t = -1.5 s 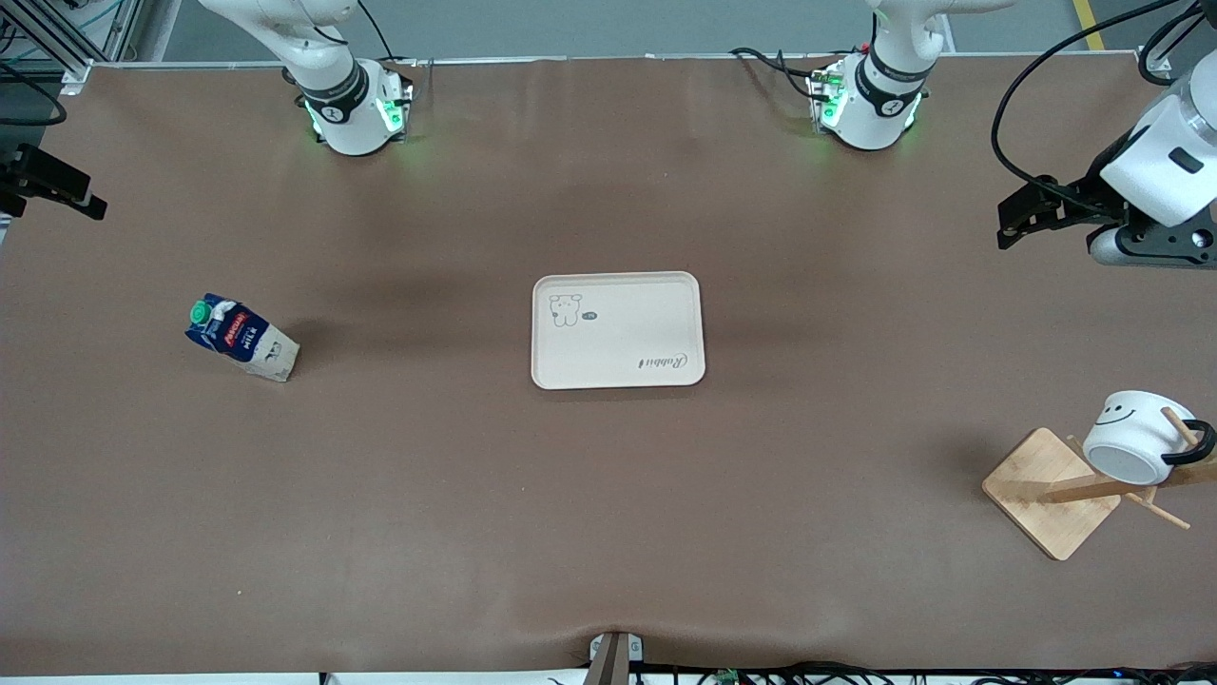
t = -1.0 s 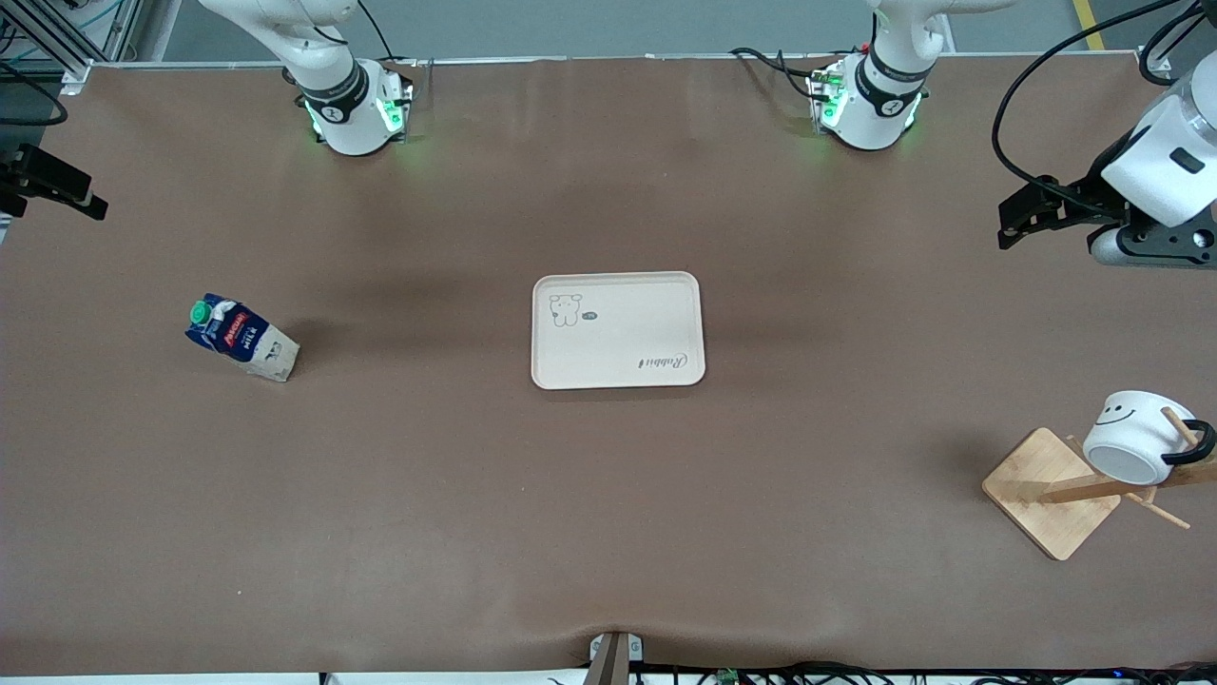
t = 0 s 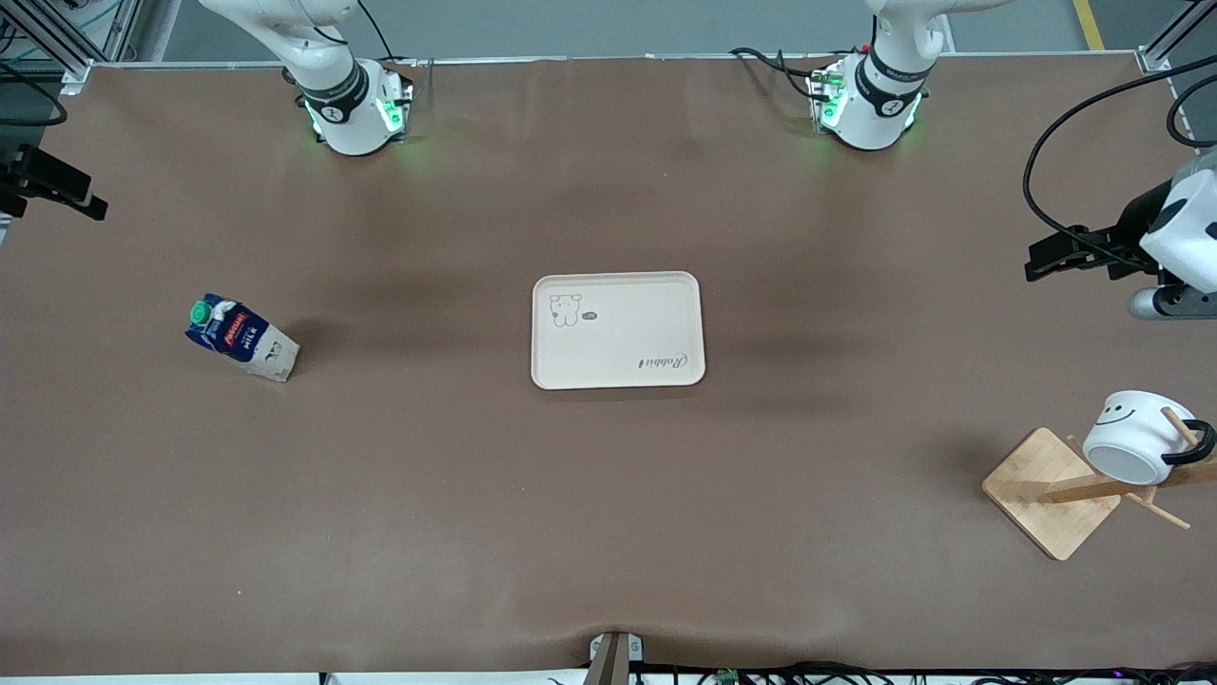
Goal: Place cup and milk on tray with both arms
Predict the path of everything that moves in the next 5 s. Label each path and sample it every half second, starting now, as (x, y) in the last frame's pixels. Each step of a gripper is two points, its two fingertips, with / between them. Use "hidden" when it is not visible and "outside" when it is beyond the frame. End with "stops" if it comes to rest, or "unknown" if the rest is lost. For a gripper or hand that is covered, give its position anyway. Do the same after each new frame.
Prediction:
robot's left gripper: (1030, 274)/(1105, 272) (1030, 277)/(1105, 276) (1029, 289)/(1104, 288) (1097, 322)/(1175, 314) (1142, 361)/(1210, 355) (1118, 373)/(1180, 378) (1120, 366)/(1179, 376) (1114, 380)/(1168, 394) (1107, 399)/(1159, 414) (1109, 408)/(1150, 420) (1111, 414)/(1140, 422)
robot's right gripper: (27, 210)/(103, 213) (31, 214)/(106, 217) (31, 214)/(106, 217) (31, 214)/(106, 217) (31, 215)/(105, 218) (40, 218)/(113, 221) (67, 237)/(135, 237) (98, 254)/(161, 254) (121, 226)/(180, 225) (142, 247)/(197, 248) (131, 275)/(187, 277)

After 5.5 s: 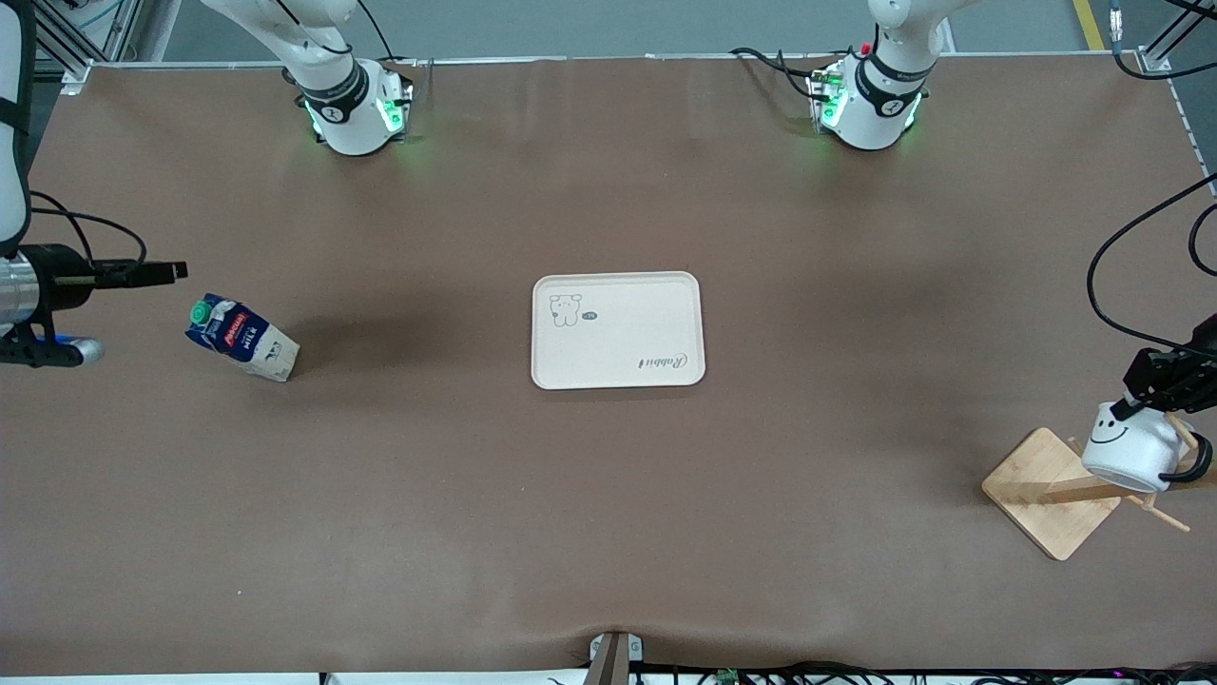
white smiley mug: (1139, 449) (1141, 445) (1126, 422) (1116, 401) (1052, 390) (954, 375) (836, 355) (748, 336) (691, 323) (663, 319) (669, 317)
blue and white milk carton: (241, 337) (241, 337) (241, 337) (241, 337) (241, 337) (241, 337) (241, 337) (243, 337) (250, 327) (252, 307) (231, 306)
robot's left gripper: (1117, 416)/(1135, 422) (1119, 412)/(1124, 414) (1105, 394)/(1109, 396) (1097, 372)/(1102, 374) (1036, 360)/(1040, 361) (942, 351)/(946, 351) (807, 345)/(811, 343) (721, 340)/(725, 336) (660, 339)/(662, 335) (647, 334)/(649, 330) (651, 334)/(654, 327)
robot's right gripper: (126, 267)/(183, 269) (109, 261)/(170, 262) (113, 263)/(172, 265) (127, 305)/(183, 310) (162, 317)/(211, 328) (167, 309)/(214, 327) (187, 315)/(230, 333) (199, 306)/(240, 324) (226, 294)/(248, 303) (215, 283)/(237, 293) (187, 280)/(210, 289)

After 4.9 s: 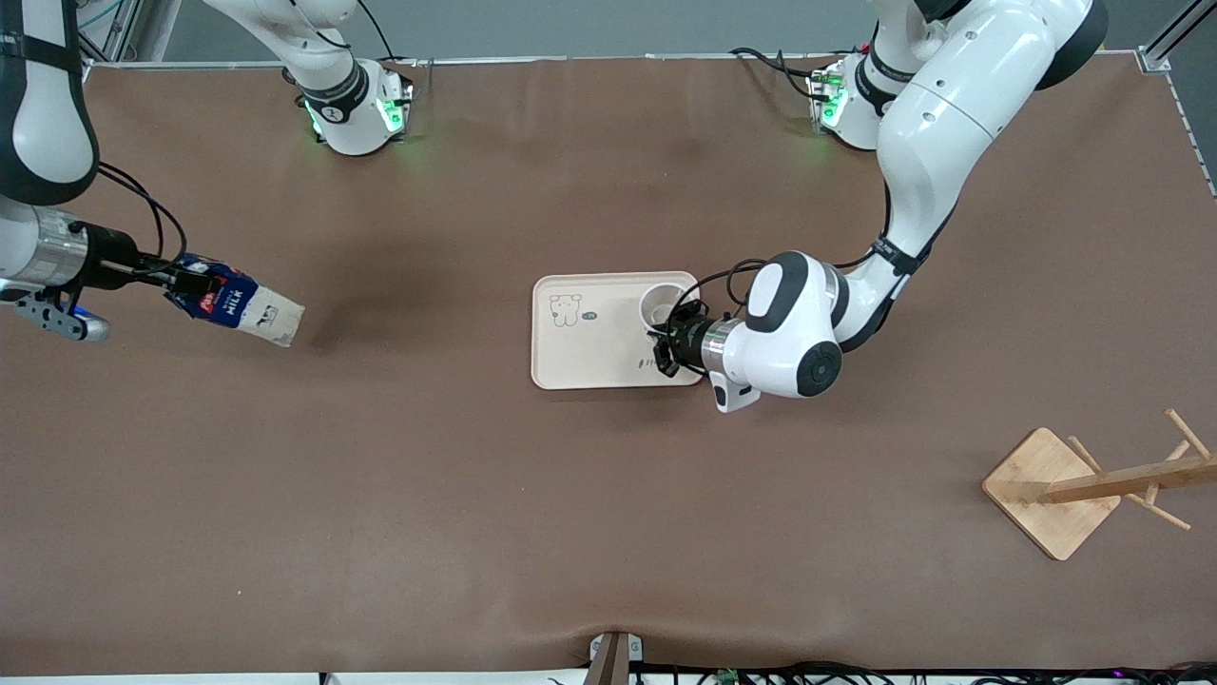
blue and white milk carton: (236, 301) (221, 318) (337, 319) (432, 315) (523, 310) (556, 318) (570, 316) stops
robot's left gripper: (651, 332)/(653, 327) (648, 347)/(663, 319) (670, 386)/(697, 339) (785, 420)/(821, 373) (911, 409)/(964, 374) (1017, 341)/(1086, 319) (1030, 274)/(1110, 259) (1033, 244)/(1111, 230) (1023, 233)/(1100, 220) (1009, 229)/(1088, 218) (999, 227)/(1078, 218)
robot's right gripper: (195, 276)/(218, 285) (178, 290)/(203, 299) (283, 293)/(314, 293) (413, 285)/(446, 284) (499, 278)/(531, 283) (545, 290)/(575, 292) (548, 290)/(578, 291) (552, 290)/(581, 290) (551, 292)/(582, 291) (538, 292)/(593, 290) (540, 294)/(595, 292)

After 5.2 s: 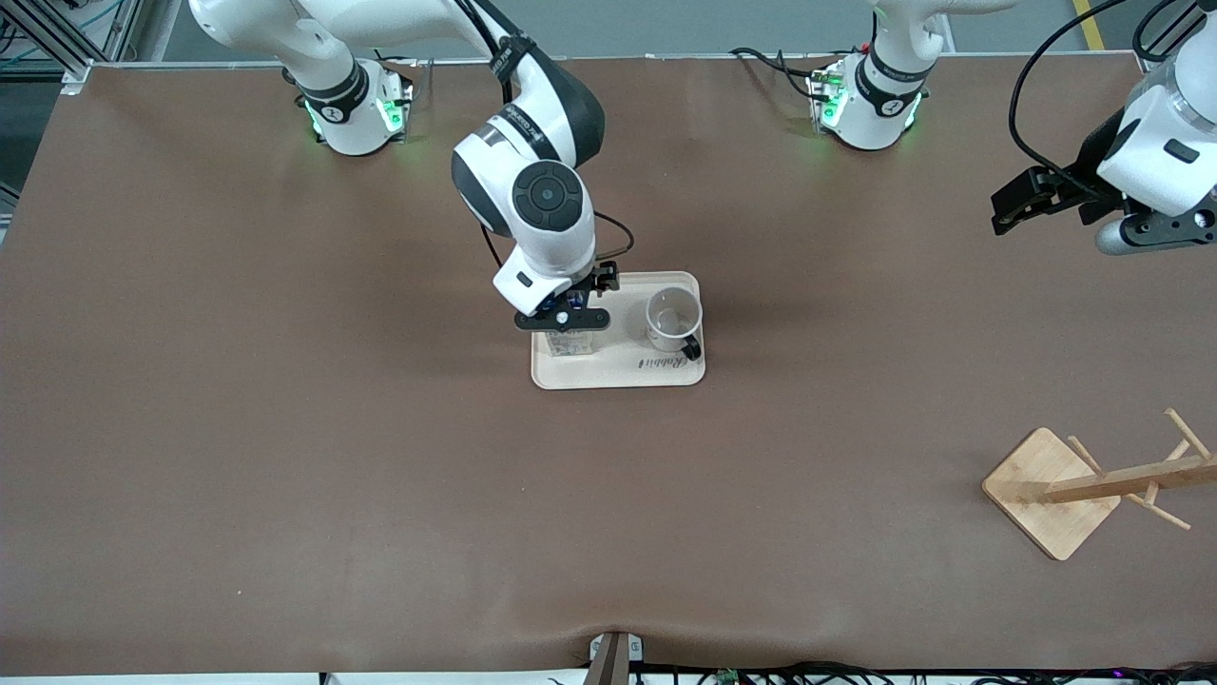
robot's right gripper: (540, 292)/(597, 291) (524, 286)/(582, 287) (452, 275)/(515, 282) (377, 252)/(444, 259) (256, 274)/(328, 284) (214, 276)/(291, 291) (158, 264)/(242, 274) (101, 272)/(183, 274) (88, 245)/(168, 244) (64, 250)/(146, 243) (65, 251)/(147, 245)

